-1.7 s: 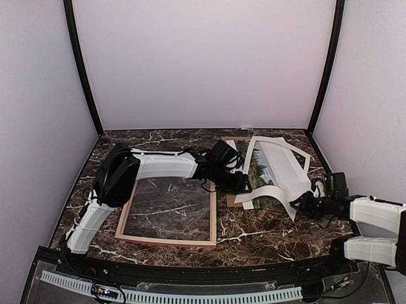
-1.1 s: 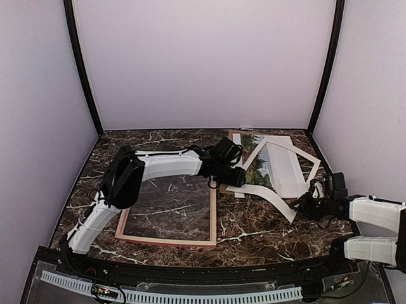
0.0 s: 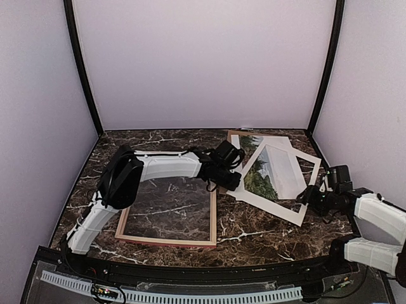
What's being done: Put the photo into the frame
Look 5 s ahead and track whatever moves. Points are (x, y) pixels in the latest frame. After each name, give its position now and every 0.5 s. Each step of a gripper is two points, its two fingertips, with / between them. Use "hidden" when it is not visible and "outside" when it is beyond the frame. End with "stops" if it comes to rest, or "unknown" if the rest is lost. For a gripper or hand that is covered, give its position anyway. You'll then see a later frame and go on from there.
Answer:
white mat board: (277, 179) (276, 180) (276, 182) (276, 182) (276, 182) (275, 181) (275, 181) (284, 186) stops
landscape photo: (266, 165) (266, 168) (266, 170) (267, 170) (267, 170) (269, 172) stops
robot's left gripper: (233, 184)/(238, 186) (234, 195)/(240, 197) (228, 181)/(241, 187) (232, 179)/(247, 185) (237, 186)/(247, 189) (240, 193)/(250, 194) (238, 193)/(248, 196) (236, 194)/(246, 199) (236, 195)/(250, 201) (228, 208)/(243, 211) (230, 214)/(244, 214)
robot's right gripper: (298, 197)/(309, 205) (304, 202)/(317, 210) (304, 204)/(312, 207) (308, 207)/(312, 209) (307, 208)/(311, 210) (305, 209)/(309, 212) (297, 207)/(301, 209) (292, 206)/(296, 209) (282, 206)/(291, 210) (270, 212)/(278, 215) (263, 218)/(271, 220)

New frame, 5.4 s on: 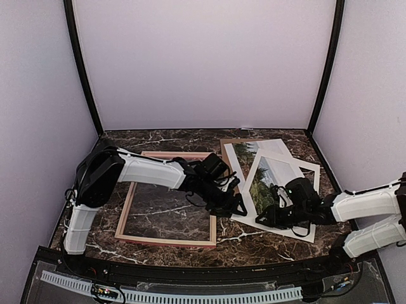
white mat board: (280, 191) (279, 190) (282, 191) (283, 191) (267, 183) (252, 175) (245, 169) (251, 169) (235, 159) (188, 179) (178, 184)
landscape photo: (268, 174) (268, 174) (268, 174) (267, 173) (261, 172) (255, 171) stops
robot's left gripper: (231, 216)/(246, 214) (233, 217)/(247, 213) (242, 212)/(251, 207) (244, 213)/(247, 212) (247, 204)/(248, 204) (228, 178)/(228, 178) (195, 185)/(195, 185) (211, 176)/(211, 176) (183, 176)/(184, 176) (144, 199)/(144, 199) (131, 207)/(131, 207)
robot's right gripper: (256, 220)/(264, 222) (254, 220)/(261, 222) (255, 221)/(262, 223) (258, 220)/(265, 222) (269, 187)/(283, 191) (284, 162)/(301, 167) (278, 166)/(295, 170) (287, 162)/(304, 167) (290, 158)/(306, 164) (280, 170)/(297, 175) (272, 177)/(288, 181)

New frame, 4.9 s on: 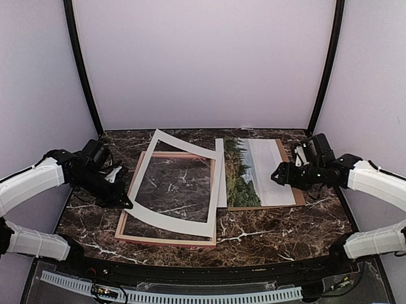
white mat board: (179, 184) (174, 187) (171, 191) (172, 192) stops
robot's left gripper: (131, 207)/(132, 206) (126, 211)/(126, 210) (127, 218)/(127, 218) (128, 219)/(128, 219) (129, 219)/(129, 218) (129, 218)/(130, 218) (126, 218)/(131, 217) (118, 217)/(131, 213) (115, 212)/(131, 208) (142, 200)/(158, 200) (193, 217)/(207, 220)
robot's right gripper: (272, 176)/(288, 181) (267, 180)/(282, 183) (266, 179)/(281, 183) (266, 180)/(281, 184) (266, 182)/(281, 185) (266, 183)/(281, 186) (265, 183)/(280, 187) (265, 183)/(280, 186) (265, 184)/(280, 187) (267, 185)/(283, 188) (270, 189)/(286, 192)

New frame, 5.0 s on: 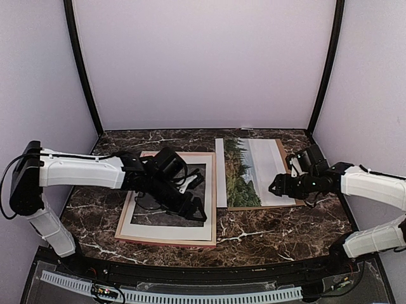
white mat board: (172, 194) (172, 194) (172, 194) (172, 194) (172, 194) (172, 194) (170, 194) (164, 193) stops
wooden picture frame: (173, 195) (173, 195) (173, 195) (173, 195) (173, 195) (173, 195) (170, 195) (164, 194) stops
robot's left gripper: (190, 216)/(205, 219) (204, 232)/(218, 237) (204, 235)/(218, 240) (208, 215)/(226, 224) (220, 178)/(239, 182) (222, 185)/(241, 189) (218, 184)/(238, 188) (209, 180)/(229, 182) (213, 180)/(232, 181) (216, 181)/(235, 179) (222, 185)/(239, 180)
robot's right gripper: (270, 189)/(286, 192) (271, 192)/(287, 195) (272, 199)/(288, 201) (278, 194)/(295, 197) (286, 182)/(302, 187) (282, 180)/(297, 185) (281, 180)/(295, 185) (281, 181)/(296, 186) (279, 182)/(293, 186) (277, 183)/(289, 187) (275, 182)/(286, 187)

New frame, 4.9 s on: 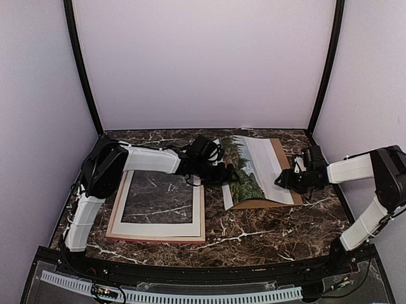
landscape photo: (251, 167) (251, 168) (252, 175) (252, 176) (253, 176) (254, 173) (257, 170) (258, 168) (257, 171) (254, 174) (254, 173)
robot's left gripper: (221, 184)/(239, 180) (221, 185)/(238, 180) (211, 186)/(230, 181) (210, 186)/(229, 179) (215, 192)/(232, 180) (221, 192)/(235, 179) (228, 183)/(239, 169) (228, 178)/(237, 166) (231, 174)/(238, 163) (231, 174)/(237, 166) (232, 179)/(233, 177)
robot's right gripper: (275, 182)/(287, 187) (275, 183)/(287, 187) (279, 185)/(292, 190) (280, 187)/(294, 192) (280, 187)/(293, 192) stops

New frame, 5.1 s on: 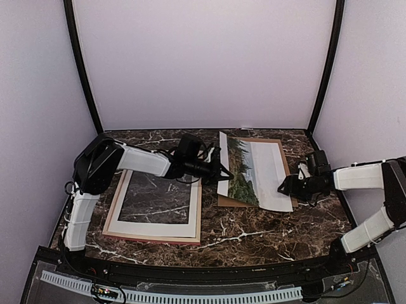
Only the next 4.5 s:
landscape photo: (254, 173) (212, 143) (176, 123) (182, 173) (202, 184) (206, 191) (206, 192) (205, 193) (206, 192) (212, 190)
robot's left gripper: (232, 179)/(233, 178) (216, 165)/(216, 165) (146, 129)/(146, 129) (189, 167)/(191, 167) (224, 191)/(226, 192) (233, 200)/(237, 200) (234, 203)/(239, 203) (235, 207)/(241, 208) (231, 208)/(242, 210) (215, 199)/(231, 205)
robot's right gripper: (279, 190)/(291, 194) (282, 182)/(295, 187) (276, 185)/(289, 189) (268, 177)/(281, 182) (264, 171)/(277, 179) (252, 173)/(264, 183) (245, 177)/(256, 187) (243, 184)/(249, 190) (245, 188)/(245, 188) (247, 182)/(247, 182)

